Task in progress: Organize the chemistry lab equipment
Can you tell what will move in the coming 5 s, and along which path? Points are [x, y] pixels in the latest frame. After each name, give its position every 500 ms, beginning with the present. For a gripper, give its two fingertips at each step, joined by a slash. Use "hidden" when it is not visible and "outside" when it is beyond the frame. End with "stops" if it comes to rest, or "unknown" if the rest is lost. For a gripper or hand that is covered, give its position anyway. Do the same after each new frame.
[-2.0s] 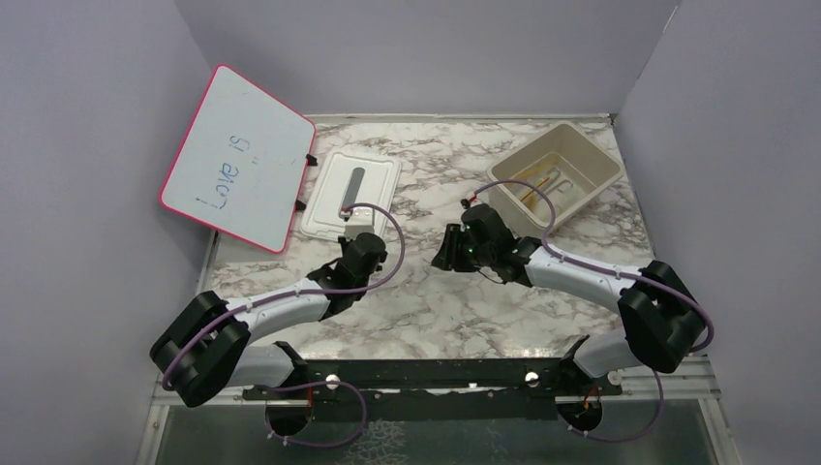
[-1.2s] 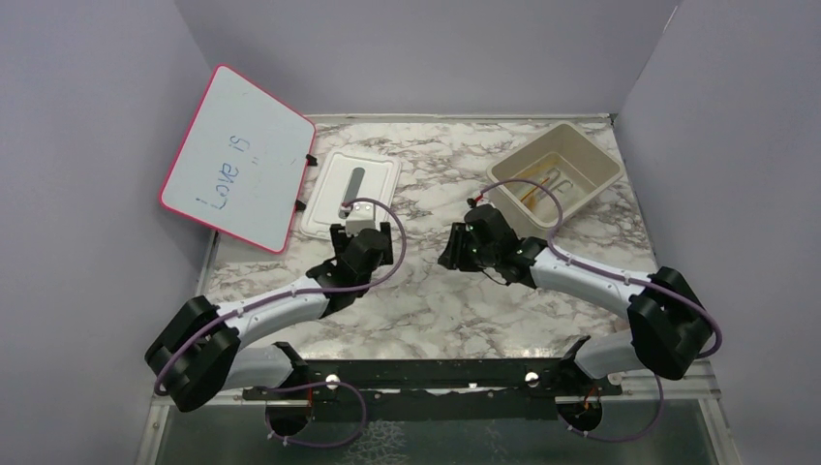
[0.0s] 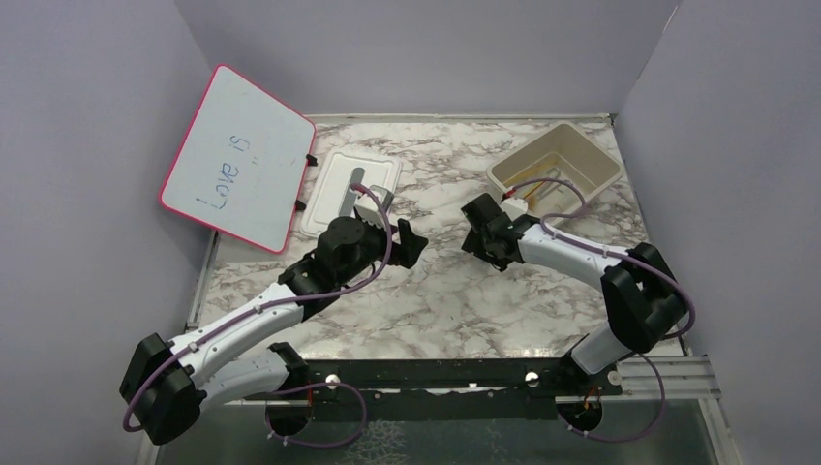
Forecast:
robot's left gripper: [400, 228]/[427, 239] [400, 230]/[427, 241] [400, 231]/[427, 242] [400, 232]/[427, 243] [400, 232]/[427, 243] [400, 235]/[427, 245] [400, 235]/[427, 246] [398, 236]/[425, 246] [398, 237]/[425, 247] [411, 243]/[436, 250] [435, 234]/[450, 237]
robot's right gripper: [471, 247]/[492, 257] [473, 251]/[489, 260] [474, 254]/[490, 262] [476, 256]/[489, 262] [475, 256]/[493, 263] [466, 249]/[487, 257] [472, 251]/[491, 260] [474, 259]/[488, 265] [476, 265]/[480, 266] [450, 228]/[454, 228] [437, 210]/[440, 210]

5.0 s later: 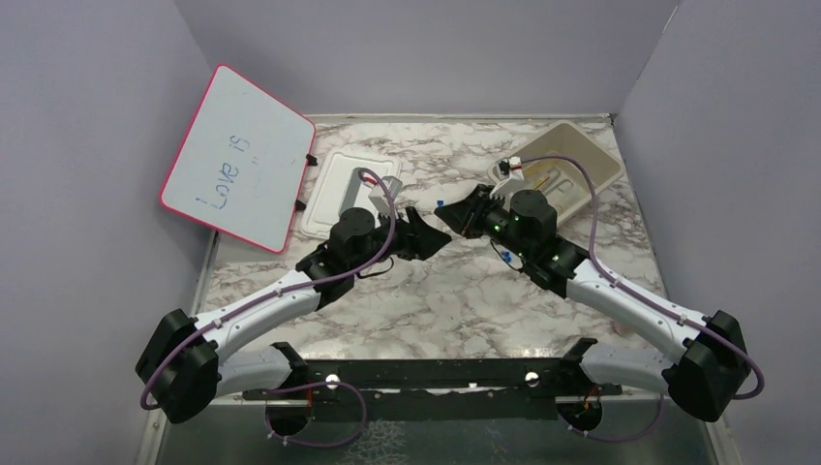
blue-capped clear test tube: [439, 213] [435, 218] [429, 221] [425, 228] [423, 226] [404, 228] hidden hidden hidden hidden hidden
robot's left gripper: [435, 234]/[451, 237] [441, 234]/[444, 235] [431, 234]/[434, 237] [429, 237]/[432, 240] [425, 239]/[429, 242] [356, 209]/[382, 214] [284, 198]/[316, 190] [274, 200]/[307, 191] stops
robot's right gripper: [437, 210]/[440, 210] [432, 216]/[438, 216] [431, 208]/[448, 210] [424, 218]/[434, 217] [424, 214]/[427, 214] [417, 216]/[419, 214] [365, 248]/[368, 246] [354, 237]/[357, 235] [355, 240]/[358, 239] [355, 247]/[358, 245] [357, 252]/[360, 250]

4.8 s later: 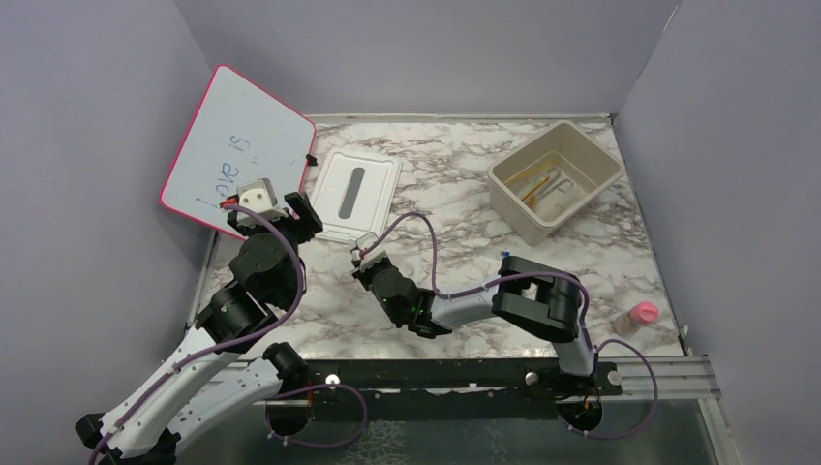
blue-capped clear test tube: [499, 254] [499, 254] [499, 254] [499, 254] hidden hidden hidden hidden [495, 270] [491, 274] [486, 279]
robot's left gripper: [271, 202]/[304, 193] [272, 205]/[305, 196] [273, 206]/[306, 197] [273, 206]/[306, 197] [307, 207]/[347, 206] [364, 233]/[397, 241] [374, 242]/[406, 251] [375, 243]/[406, 251] [376, 246]/[406, 254] stops
robot's right gripper: [357, 252]/[360, 250] [358, 253]/[361, 251] [356, 254]/[362, 251] [355, 252]/[373, 245] [420, 220]/[441, 221] [487, 240]/[509, 245] [492, 249]/[514, 256] [492, 247]/[513, 255] [495, 257]/[514, 262] [476, 262]/[499, 264] [471, 276]/[488, 274]

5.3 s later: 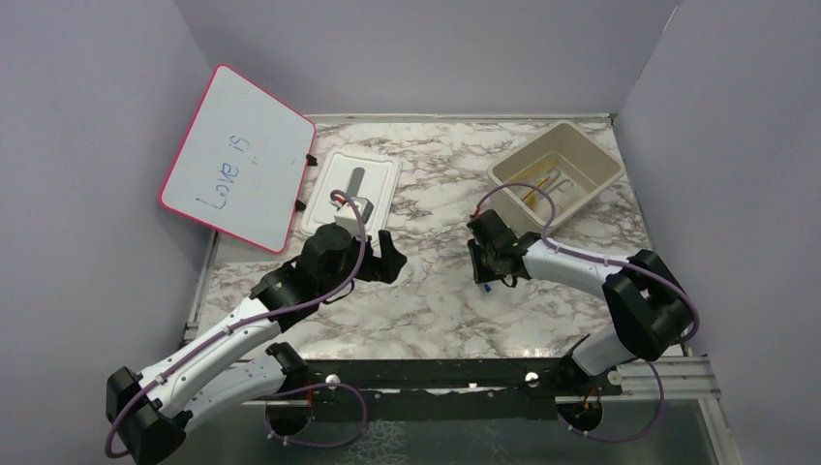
blue-capped clear test tube: [484, 280] [462, 273] [441, 266] [438, 261] [435, 256] [429, 229] [419, 211] [416, 208] [413, 207] hidden hidden
robot's left gripper: [375, 251]/[405, 258] [383, 253]/[411, 254] [417, 248]/[437, 243] [427, 250]/[434, 247] [426, 249]/[429, 249] [412, 215]/[414, 214] [401, 199]/[402, 197] [398, 203]/[400, 197] [321, 209]/[343, 196] [238, 195]/[275, 186] [189, 202]/[232, 189]
robot's right gripper: [475, 277]/[482, 276] [462, 269]/[465, 268] [434, 264]/[435, 262] [431, 265]/[432, 262] [428, 265]/[433, 255] [434, 225]/[438, 227] [427, 209]/[426, 212] [425, 207]/[425, 208] [419, 209]/[421, 210] [367, 256]/[371, 255] [358, 257]/[362, 255]

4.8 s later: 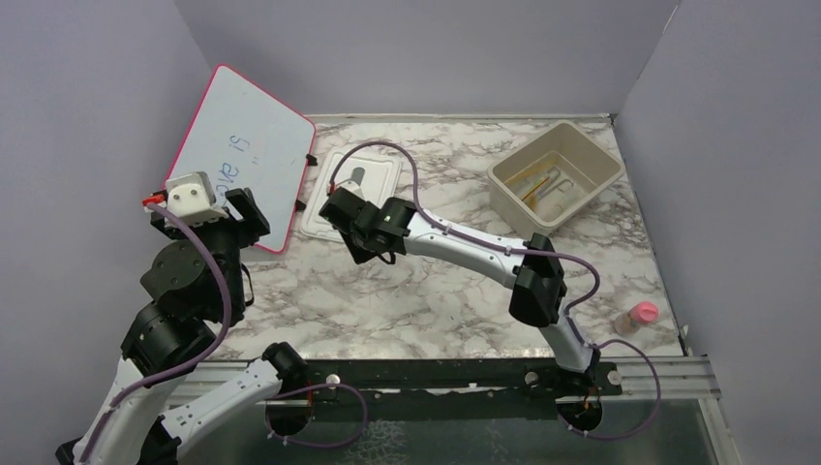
robot's left gripper: [206, 199]/[247, 189] [184, 206]/[227, 193] [184, 207]/[227, 194] [186, 207]/[229, 194] [196, 207]/[238, 196] [200, 208]/[243, 197] [201, 208]/[244, 197] [206, 206]/[250, 197] [285, 212]/[325, 214] [346, 227]/[380, 232] [357, 228]/[391, 232]
robot's right gripper: [359, 255]/[363, 252] [359, 259]/[363, 257] [358, 263]/[364, 259] [357, 267]/[372, 258] [368, 271]/[373, 268] [364, 263]/[366, 262] [359, 261]/[361, 260] [364, 260]/[372, 255] [450, 229]/[471, 225] [477, 245]/[492, 237] [480, 250]/[486, 246]

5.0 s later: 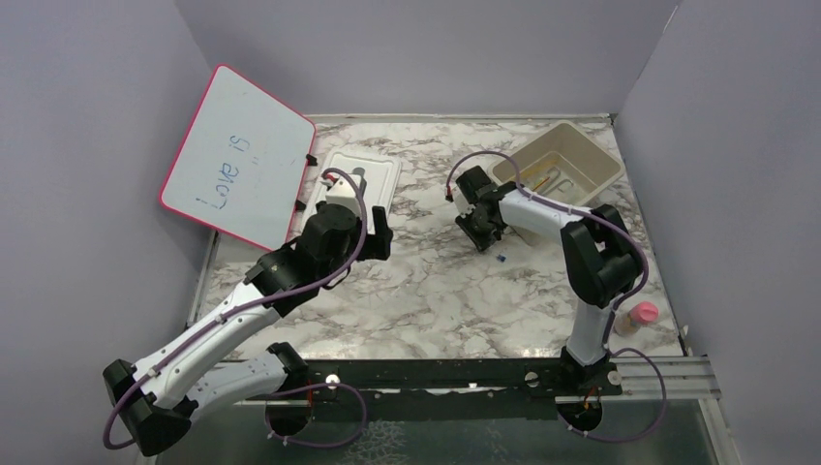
blue-capped clear test tube: [493, 253] [489, 258] [485, 263] [463, 245] [447, 251] [446, 247] [438, 213] [434, 193] [429, 189] hidden hidden
robot's left gripper: [357, 228]/[391, 232] [369, 226]/[402, 230] [374, 231]/[406, 233] [392, 241]/[421, 237] [430, 236]/[443, 233] [438, 235]/[440, 234] [424, 197]/[426, 196] [422, 183]/[423, 182] [418, 189]/[423, 179] [331, 171]/[365, 162] [252, 156]/[301, 149]
robot's right gripper: [480, 250]/[486, 246] [476, 256]/[482, 251] [479, 260]/[481, 259] [457, 240]/[458, 238] [440, 247]/[440, 245] [438, 248]/[440, 239] [448, 209]/[461, 206] [448, 191]/[448, 195] [448, 192]/[448, 193] [429, 193]/[432, 193] [368, 262]/[372, 259]

